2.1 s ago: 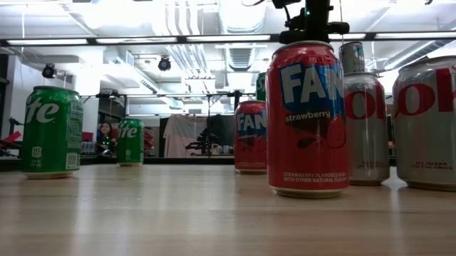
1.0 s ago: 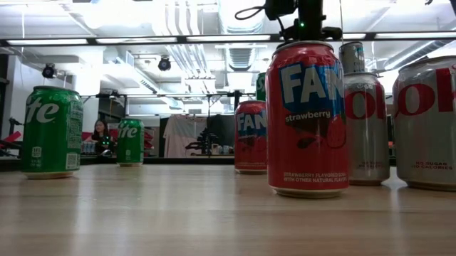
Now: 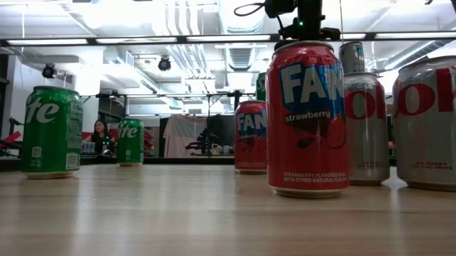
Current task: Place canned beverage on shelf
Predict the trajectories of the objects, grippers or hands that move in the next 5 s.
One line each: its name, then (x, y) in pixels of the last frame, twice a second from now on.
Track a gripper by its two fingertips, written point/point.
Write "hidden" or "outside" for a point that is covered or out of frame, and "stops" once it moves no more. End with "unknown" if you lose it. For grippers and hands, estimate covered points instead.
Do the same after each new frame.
robot's left gripper: outside outside outside outside outside (184, 6)/(184, 6) outside outside stops
robot's right gripper: (307, 72)/(307, 72) (307, 71)/(307, 71) (294, 34)/(294, 34) outside (296, 14)/(296, 14) outside (328, 4)/(328, 4) (344, 42)/(344, 42) (339, 45)/(339, 45) (344, 44)/(335, 50) (355, 56)/(340, 66)

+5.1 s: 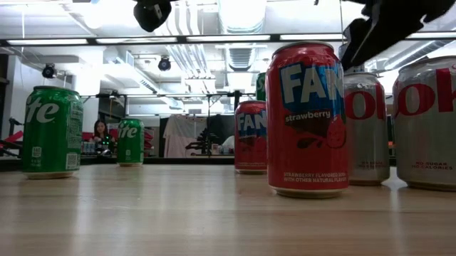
silver Diet Coke can: hidden hidden hidden hidden (294, 65) (272, 45) (257, 45) (258, 62) (261, 73) (263, 83) (259, 82)
robot's right gripper: (356, 64)/(340, 72) (359, 95)/(343, 98) (343, 111)/(329, 112) (332, 113)/(322, 113) (316, 77)/(311, 82) (278, 20)/(282, 29) (260, 35)/(268, 40) (260, 48)/(269, 52) (265, 64)/(274, 66) (261, 67)/(271, 69) (257, 66)/(268, 68)

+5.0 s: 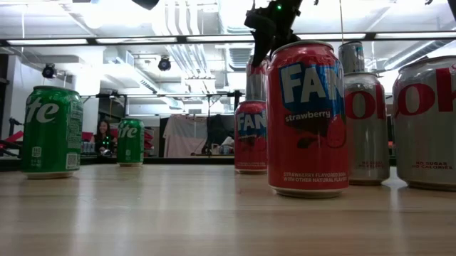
robot's right gripper: (257, 66)/(268, 68) (257, 66)/(267, 68) (260, 67)/(271, 70) (258, 67)/(270, 70) (257, 68)/(269, 71) (257, 71)/(268, 73) (255, 70)/(267, 73) (254, 70)/(266, 73) (255, 71)/(272, 75) (253, 46)/(270, 54) (269, 30)/(276, 35)

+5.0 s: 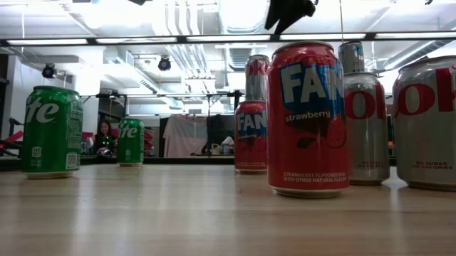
robot's left gripper: outside outside (185, 16)/(185, 16) (185, 8)/(185, 8) outside outside outside stops
robot's right gripper: (269, 30)/(276, 35) (276, 38)/(276, 38) (270, 44)/(270, 44) (269, 46)/(269, 46) (270, 51)/(270, 51) (272, 62)/(272, 62) (268, 67)/(268, 67) (269, 69)/(269, 69) (270, 72)/(270, 72) (273, 73)/(273, 74) (272, 65)/(272, 65)

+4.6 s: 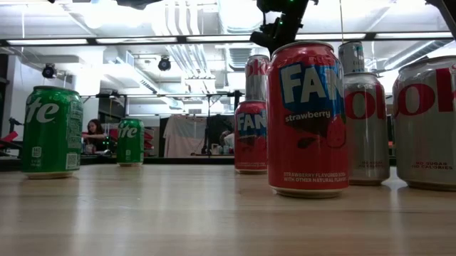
robot's left gripper: outside outside outside outside outside outside outside outside outside outside (182, 8)/(182, 8)
robot's right gripper: (274, 74)/(274, 74) (269, 65)/(269, 65) (265, 73)/(265, 73) (273, 75)/(273, 75) (277, 75)/(277, 75) (278, 70)/(278, 70) (275, 70)/(275, 70) (277, 71)/(277, 71) (272, 45)/(272, 45) outside outside

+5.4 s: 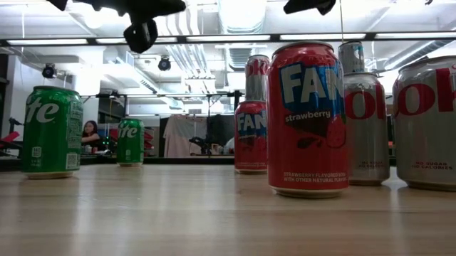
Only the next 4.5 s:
robot's left gripper: (182, 8)/(182, 8) outside outside (211, 5)/(211, 5) (219, 44)/(221, 38) (223, 95)/(238, 88) (225, 106)/(243, 105) (221, 112)/(242, 113) (233, 118)/(256, 120) (245, 125)/(269, 129)
robot's right gripper: (285, 11)/(285, 11) (303, 29)/(303, 29) (358, 24)/(358, 24) outside outside outside outside outside outside outside

